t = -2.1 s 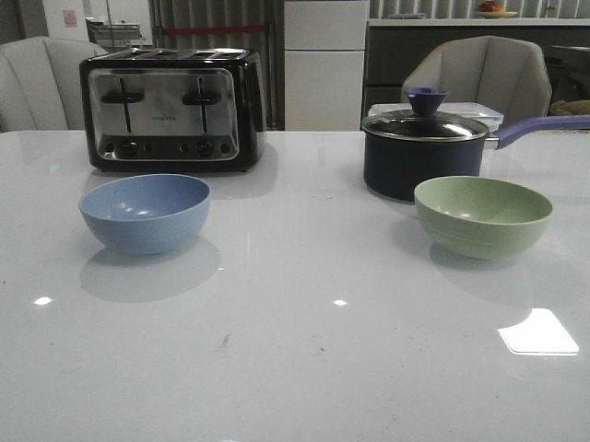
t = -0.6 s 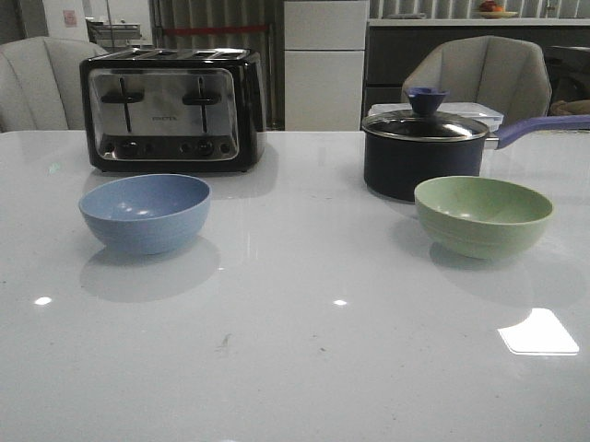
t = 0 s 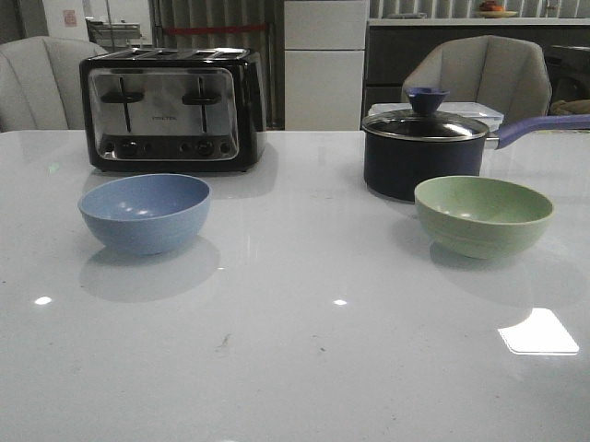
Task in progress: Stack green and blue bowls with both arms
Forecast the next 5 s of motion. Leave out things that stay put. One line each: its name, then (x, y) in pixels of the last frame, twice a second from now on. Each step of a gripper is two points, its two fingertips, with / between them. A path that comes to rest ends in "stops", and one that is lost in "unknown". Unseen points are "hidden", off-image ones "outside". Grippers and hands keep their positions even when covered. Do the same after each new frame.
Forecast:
green bowl: (483, 216) (483, 216) (483, 216) (483, 216) (468, 216) (403, 221) (340, 230) (301, 294) stops
robot's right gripper: outside outside outside (525, 202)/(584, 208) (532, 221)/(551, 223) (510, 164)/(530, 164) (386, 213)/(404, 210) (349, 278)/(372, 273) (346, 179)/(387, 172) (506, 151)/(551, 136) (543, 161)/(587, 143)

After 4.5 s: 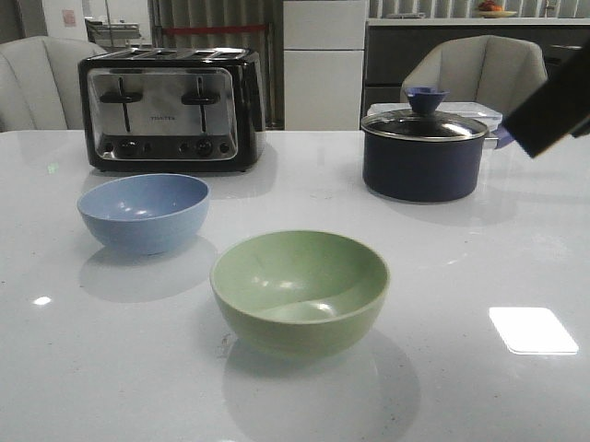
blue bowl: (145, 213) (145, 213) (145, 213) (144, 213) (145, 196) (188, 147) (289, 162) (305, 250) (300, 260) stops
robot's left gripper: outside outside (31, 160)/(80, 160) (80, 222)/(118, 222) (101, 221)/(113, 220) (143, 131)/(154, 131) (250, 148)/(261, 150) (258, 232)/(269, 236) (247, 234)/(279, 244) (184, 13)/(222, 14) outside
robot's right gripper: (507, 152)/(552, 137) (543, 161)/(587, 143) stops

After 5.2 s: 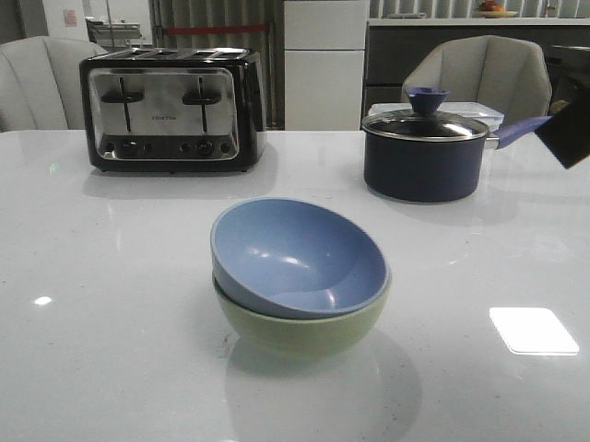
robot's right gripper: (543, 161)/(587, 143) (557, 155)/(574, 148) (557, 156)/(575, 149) (558, 157)/(575, 150) (558, 157)/(575, 150) (558, 157)/(575, 150) (558, 157)/(575, 150) (559, 156)/(576, 149) outside outside outside

